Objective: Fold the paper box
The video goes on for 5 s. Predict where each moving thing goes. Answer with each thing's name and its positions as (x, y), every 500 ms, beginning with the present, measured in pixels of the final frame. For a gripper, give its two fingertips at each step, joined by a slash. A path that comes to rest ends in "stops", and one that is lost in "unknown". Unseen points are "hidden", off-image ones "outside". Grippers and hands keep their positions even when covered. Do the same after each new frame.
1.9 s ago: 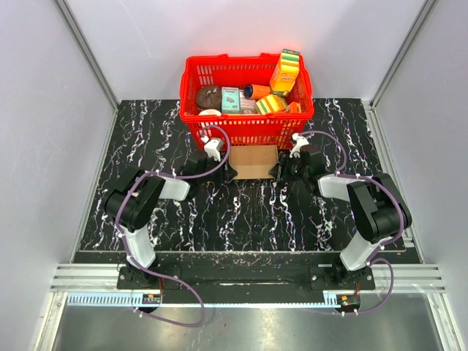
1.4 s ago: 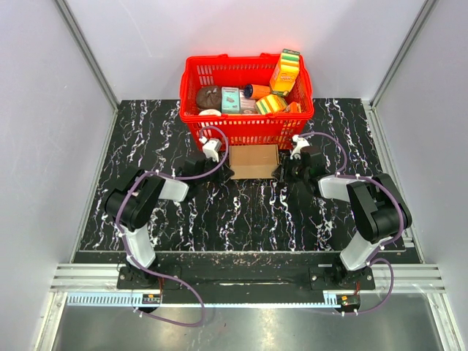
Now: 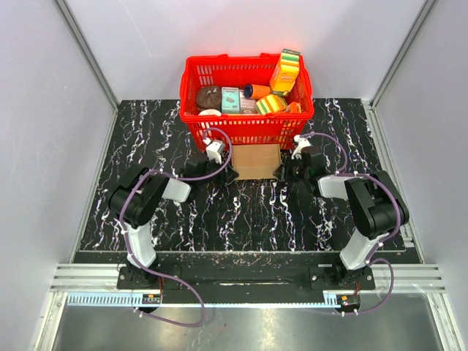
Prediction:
robot's right gripper: (274, 173)/(279, 173) (274, 172)/(279, 172) (274, 172)/(279, 172) (274, 171)/(279, 171) (272, 169)/(280, 169) (269, 169)/(280, 169) (270, 171)/(283, 170) (275, 172)/(290, 172) stops

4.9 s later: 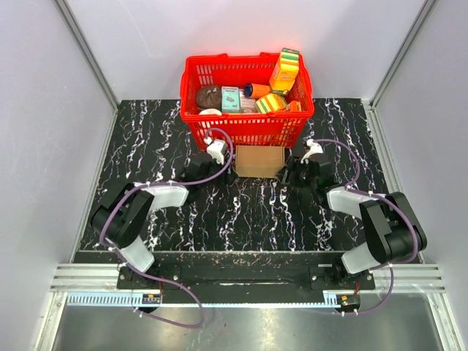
brown cardboard box: (260, 162) (260, 162) (260, 161) (260, 160) (260, 158) (260, 156) (260, 156) (260, 156) (260, 156) (260, 158) (262, 175)
robot's left gripper: (228, 173)/(237, 175) (240, 180)/(240, 180) (244, 183)/(244, 183) (243, 176)/(243, 176) (243, 173)/(243, 173) (241, 170)/(241, 170) (236, 171)/(236, 171) (220, 174)/(224, 174) (222, 161)/(228, 160) (228, 160)/(234, 159) (230, 173)/(236, 173)
robot's right gripper: (277, 174)/(289, 175) (276, 178)/(276, 178) (277, 180)/(277, 180) (277, 176)/(277, 176) (278, 172)/(278, 172) (278, 169)/(278, 169) (278, 169)/(279, 169) (291, 166)/(297, 168) (292, 156)/(296, 158) (284, 158)/(287, 160) (287, 174)/(289, 175)

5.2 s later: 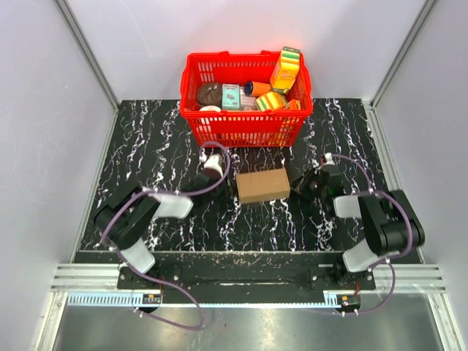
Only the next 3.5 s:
brown cardboard box: (263, 186) (264, 205) (264, 211) (264, 211) (266, 212) (269, 214) stops
robot's left gripper: (230, 191)/(237, 191) (238, 239)/(245, 239) (212, 205)/(212, 205) (235, 198)/(235, 198) (253, 203)/(253, 203) (244, 209)/(248, 210) (206, 195)/(227, 196) (191, 203)/(214, 203)
robot's right gripper: (288, 184)/(291, 185) (294, 185)/(301, 190) (308, 195)/(308, 195) (292, 210)/(292, 210) (284, 207)/(284, 207) (285, 204)/(287, 206) (299, 186)/(317, 197) (302, 192)/(319, 202)

